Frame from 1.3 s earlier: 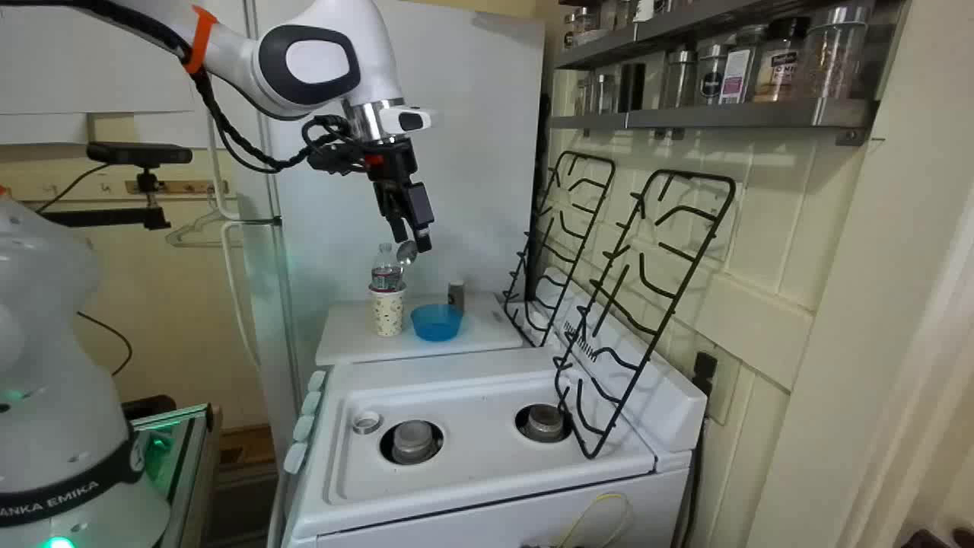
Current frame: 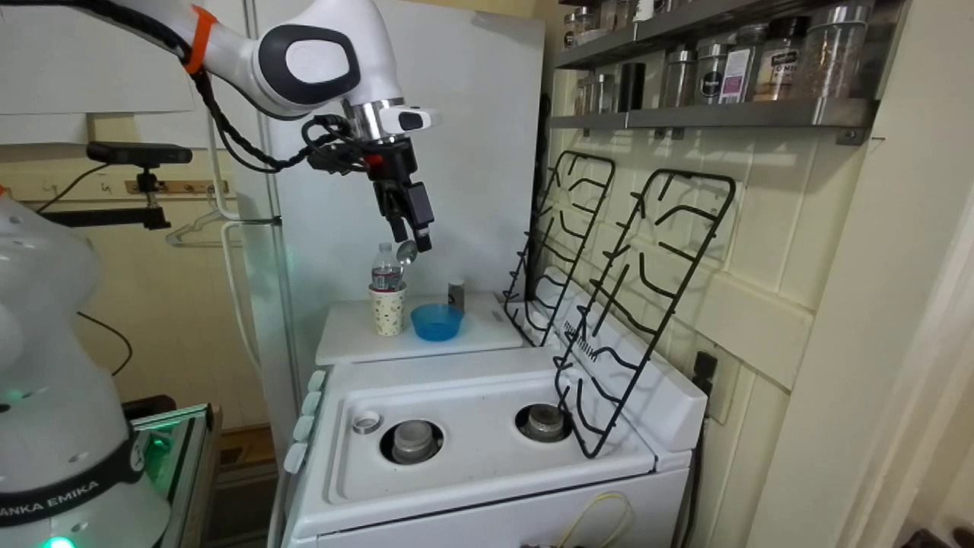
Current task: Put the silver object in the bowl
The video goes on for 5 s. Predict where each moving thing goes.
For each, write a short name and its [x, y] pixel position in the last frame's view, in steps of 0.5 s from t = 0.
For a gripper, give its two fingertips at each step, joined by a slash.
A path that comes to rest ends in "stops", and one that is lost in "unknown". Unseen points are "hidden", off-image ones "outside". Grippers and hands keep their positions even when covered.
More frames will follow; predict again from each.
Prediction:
gripper: [426, 251]/[404, 243] [426, 251]/[404, 243] [426, 251]/[404, 243] [426, 251]/[404, 243] [426, 251]/[404, 243] [426, 251]/[404, 243] [426, 251]/[404, 243] [426, 251]/[404, 243] [424, 254]/[402, 246] [399, 319]/[385, 299] [419, 337]/[413, 309]

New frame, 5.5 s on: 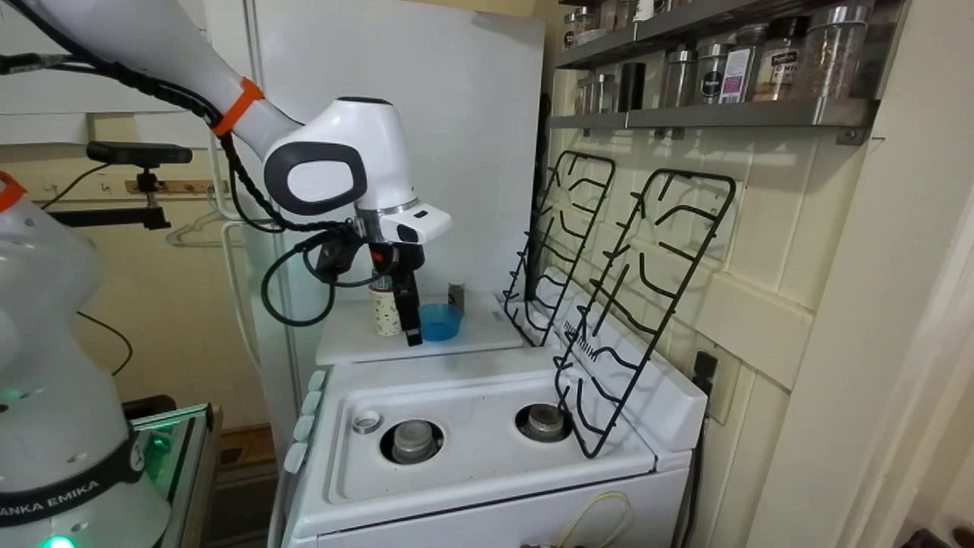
gripper: [417, 344]/[411, 315] [364, 403]/[367, 368] [359, 415]/[365, 381] [368, 425]/[375, 391] [366, 436]/[372, 405] [375, 435]/[378, 402] [375, 430]/[377, 412] [385, 411]/[385, 409] [384, 399]/[384, 384] [367, 416]/[365, 381] [359, 432]/[360, 408]

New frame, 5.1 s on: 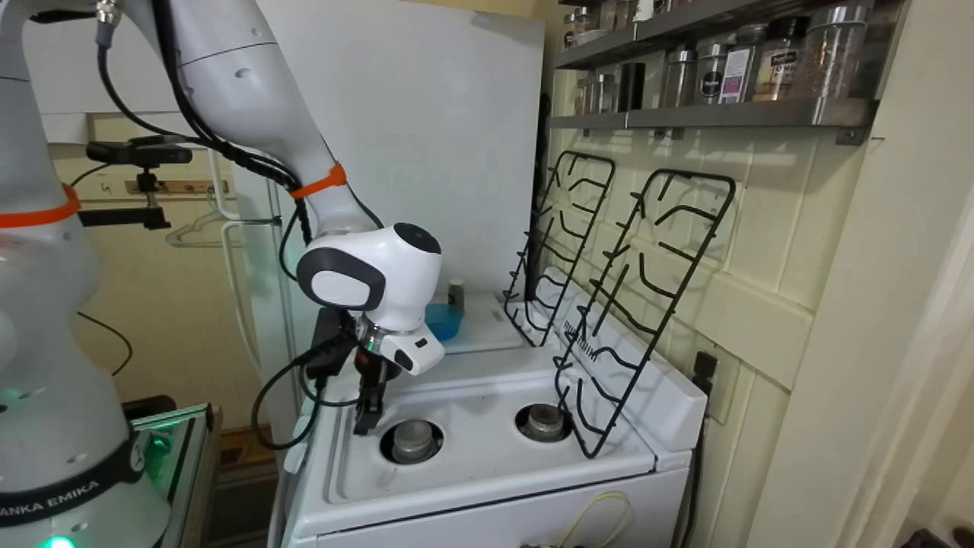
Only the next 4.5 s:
small silver metal ring: [367, 416] [373, 408] [379, 400] [388, 388] [434, 314] [456, 282] hidden [440, 324] stops
gripper: [360, 433]/[361, 411] [370, 426]/[370, 411] [371, 421]/[371, 418] [389, 398]/[388, 396] [436, 322]/[435, 320] [457, 280]/[456, 278] [455, 300]/[454, 298] [451, 318]/[443, 306] [450, 308]/[427, 283] [452, 305]/[428, 280]

